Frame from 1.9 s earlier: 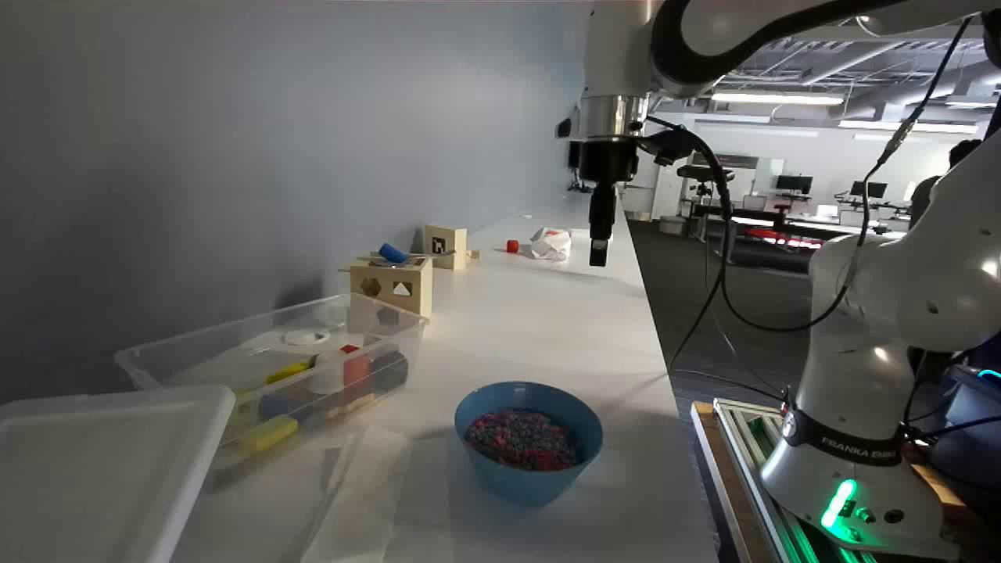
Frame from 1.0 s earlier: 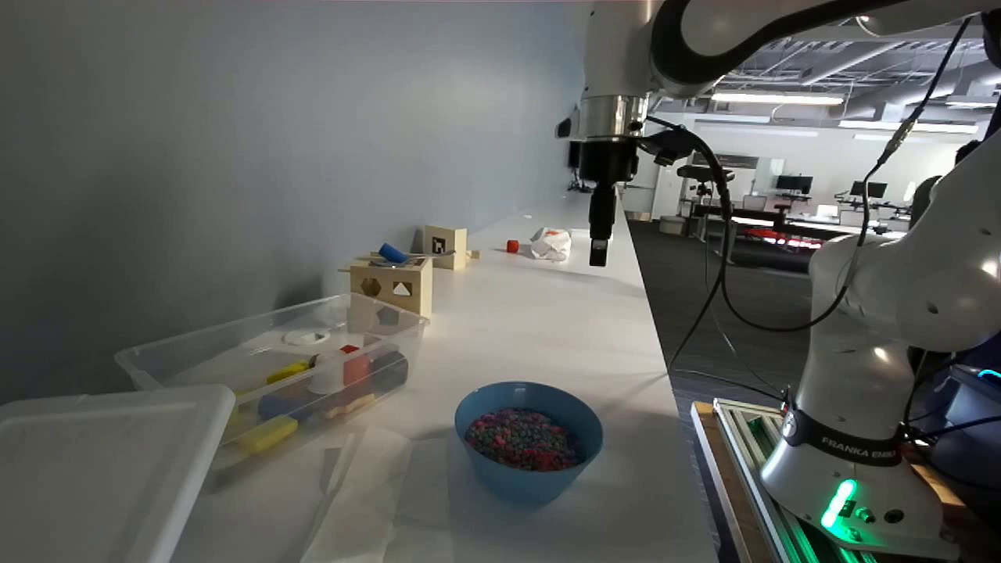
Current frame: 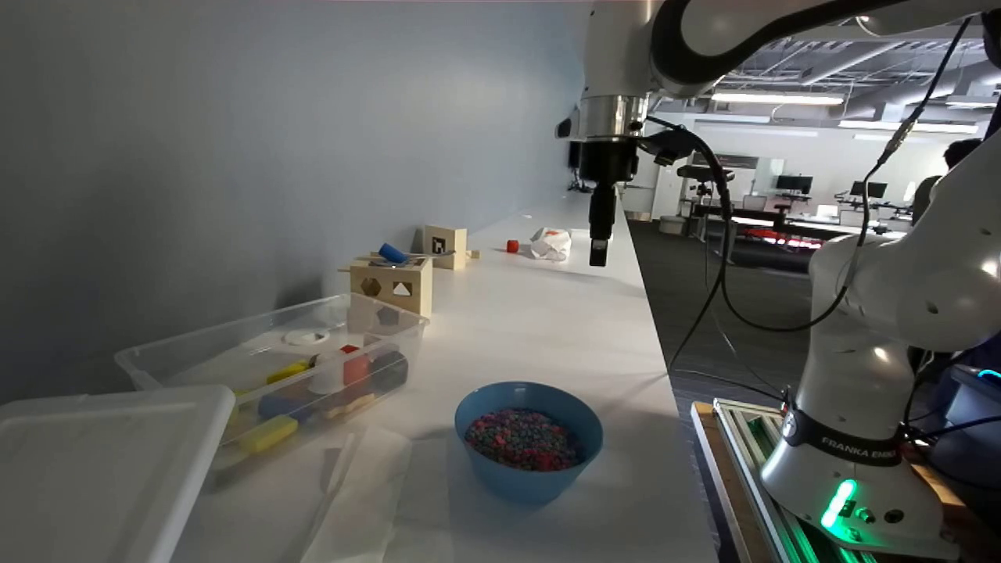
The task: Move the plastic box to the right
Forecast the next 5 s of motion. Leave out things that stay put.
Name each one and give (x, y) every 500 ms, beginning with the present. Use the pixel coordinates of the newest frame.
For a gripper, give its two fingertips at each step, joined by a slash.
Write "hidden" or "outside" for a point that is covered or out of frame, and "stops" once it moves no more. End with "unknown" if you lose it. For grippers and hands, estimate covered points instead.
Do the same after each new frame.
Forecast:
gripper: (598, 253)/(596, 265) (598, 253)/(596, 265) (598, 253)/(596, 265) (597, 253)/(595, 264) (553, 232)/(537, 240) (496, 235)/(471, 241) (481, 241)/(453, 246) (437, 272)/(402, 277) (413, 308)/(376, 318) (393, 326)/(372, 332) (384, 317)/(378, 318)

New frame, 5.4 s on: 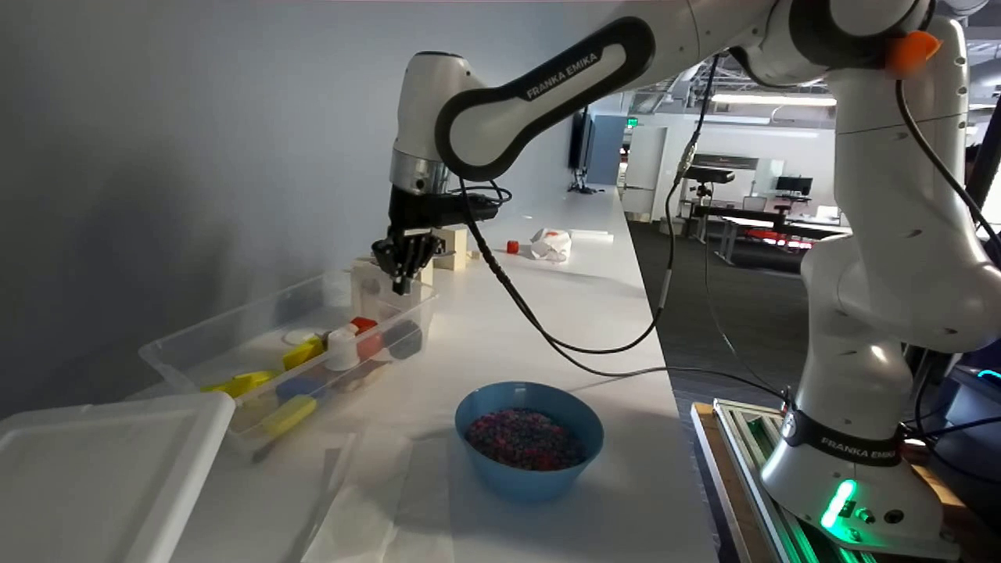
clear plastic box with toys: (294, 358) (344, 347) (399, 335) (468, 320) (515, 310) (522, 310) (526, 314) (523, 324) stops
translucent white plastic lid: (86, 493) (110, 522) (128, 544) stops
gripper: (404, 289)/(399, 291) (448, 269)/(443, 271) (486, 271)/(481, 273) (550, 261)/(546, 263) (580, 255)/(576, 257) (568, 251)/(565, 254) (564, 260)/(562, 263) (559, 268)/(552, 276) (568, 226)/(550, 245) (572, 219)/(550, 241) (573, 219)/(551, 241)

